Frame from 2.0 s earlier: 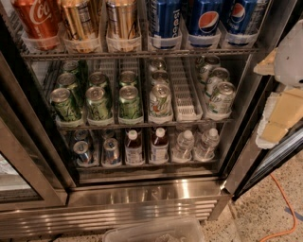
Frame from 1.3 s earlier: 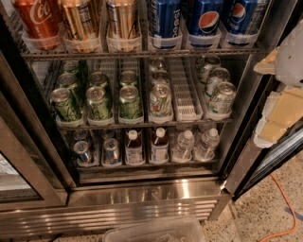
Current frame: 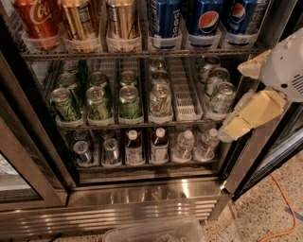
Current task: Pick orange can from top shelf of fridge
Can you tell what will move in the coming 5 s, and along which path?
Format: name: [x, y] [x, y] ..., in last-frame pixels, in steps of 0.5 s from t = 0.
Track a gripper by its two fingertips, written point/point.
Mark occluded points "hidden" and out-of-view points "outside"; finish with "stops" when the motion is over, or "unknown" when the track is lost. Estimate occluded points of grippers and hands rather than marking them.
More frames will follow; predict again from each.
robot gripper: [221, 137]/[239, 68] [208, 136]/[232, 68] [180, 128]/[215, 66] [149, 116]/[194, 63] [137, 106]/[183, 56] [132, 99]/[180, 50] [129, 95]/[184, 45] [118, 85]/[189, 26] [103, 84]/[189, 11] [96, 95]/[176, 29] [98, 102]/[166, 51]

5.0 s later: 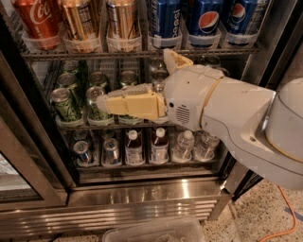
robot gripper: [98, 102]/[166, 51] [96, 102]/[160, 52] [97, 98]/[157, 47] [93, 88]/[153, 36] [89, 78]/[149, 26] [86, 71]/[146, 18] [84, 68]/[145, 16] [84, 62]/[138, 17] [90, 60]/[141, 18] [98, 59]/[146, 18] [100, 52]/[145, 13]

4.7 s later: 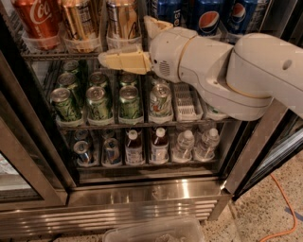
orange can: [123, 24] [123, 24] [123, 24] [123, 24] [123, 24] [122, 24] [121, 23] [121, 23] [119, 22] [117, 19] [116, 17]
robot gripper: [99, 58]/[146, 17] [100, 49]/[145, 11] [100, 44]/[143, 9] [99, 40]/[141, 7] [98, 36]/[139, 6] [100, 29]/[137, 4] [104, 25]/[135, 6] [105, 25]/[135, 7] [103, 24]/[132, 5] [100, 21]/[130, 2] [99, 19]/[129, 1]

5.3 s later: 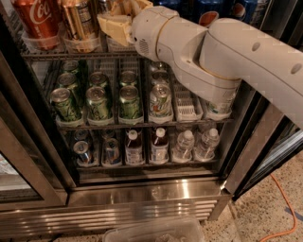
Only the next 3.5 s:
orange can: [116, 16] [118, 13] [119, 11] [120, 9] [121, 8] [120, 9] [120, 14] [118, 23]
robot gripper: [98, 17]/[129, 0] [98, 14]/[131, 0] [98, 10]/[133, 0] [98, 7]/[134, 0] [98, 5]/[135, 0] [97, 6]/[136, 0] [97, 14]/[136, 0] [97, 26]/[134, 2]

